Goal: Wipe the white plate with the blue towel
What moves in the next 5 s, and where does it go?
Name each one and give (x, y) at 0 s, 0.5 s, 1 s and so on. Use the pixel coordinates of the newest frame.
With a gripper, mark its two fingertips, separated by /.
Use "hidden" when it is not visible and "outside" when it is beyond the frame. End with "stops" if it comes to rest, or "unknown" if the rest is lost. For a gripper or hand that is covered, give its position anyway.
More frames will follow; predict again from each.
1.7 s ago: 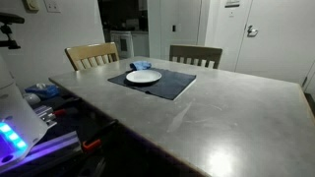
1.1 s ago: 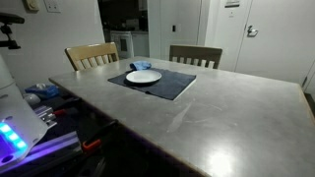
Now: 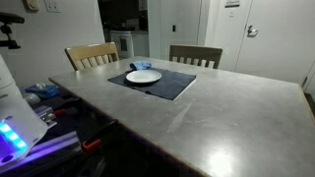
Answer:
gripper: outside outside outside/(149, 3) (163, 8)/(147, 13) (163, 9)/(147, 13) (161, 21)/(145, 22) (158, 28)/(144, 28) (155, 37)/(142, 36) (156, 37)/(143, 35) (152, 43)/(140, 41) (147, 49)/(136, 46)

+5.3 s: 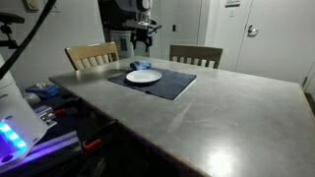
gripper: (146, 52)/(135, 50) (146, 58)/(135, 56) (147, 60)/(136, 58) (145, 63)/(135, 61) (146, 65)/(135, 63) (144, 66)/(137, 64) (141, 65)/(139, 64) (141, 61)/(141, 61) (142, 56)/(141, 56) (145, 59)/(144, 59) (142, 62)/(141, 61)

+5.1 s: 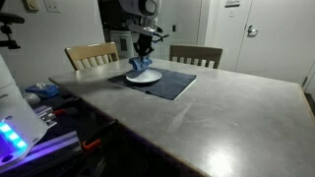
blue towel: (140, 63) (142, 63) (142, 64) (142, 67) (138, 71) (134, 72) (132, 72) (130, 73) (130, 73) (135, 74) (142, 75)
gripper: (141, 61)/(140, 61) (143, 61)/(142, 61) (143, 61)/(142, 61) (143, 64)/(142, 64) (139, 69)/(138, 69) (135, 71)/(134, 70) (134, 73)/(133, 73) (132, 74)/(131, 74) (134, 75)/(133, 75) (138, 76)/(138, 75) (144, 76)/(144, 76)

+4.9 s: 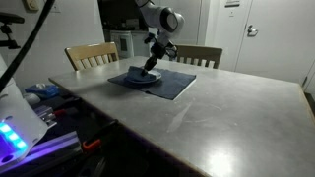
blue towel: (140, 75) (148, 73) (146, 72) (141, 72) (136, 72) (136, 72) (140, 72) (145, 71) (144, 71) (137, 72) (136, 74)
gripper: (143, 76)/(143, 76) (151, 73)/(150, 73) (148, 71)/(147, 71) (142, 72)/(142, 72) (137, 73)/(136, 73) (137, 76)/(136, 76) (149, 77)/(148, 77) (153, 73)/(152, 73) (144, 71)/(143, 71) (139, 74)/(138, 74) (138, 76)/(137, 76)

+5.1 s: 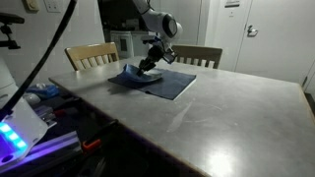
blue towel: (136, 74) (145, 74) (147, 72) (138, 69) (131, 72) (135, 74) (144, 72) (145, 65) (144, 58) (144, 59) (142, 63)
gripper: (138, 76)/(138, 76) (148, 78)/(148, 78) (151, 73)/(151, 73) (140, 69)/(139, 68) (135, 73)/(135, 73) (138, 76)/(137, 75) (147, 75)/(147, 75) (147, 66)/(147, 65) (146, 56)/(145, 56) (145, 56)/(144, 56) (143, 62)/(142, 61)

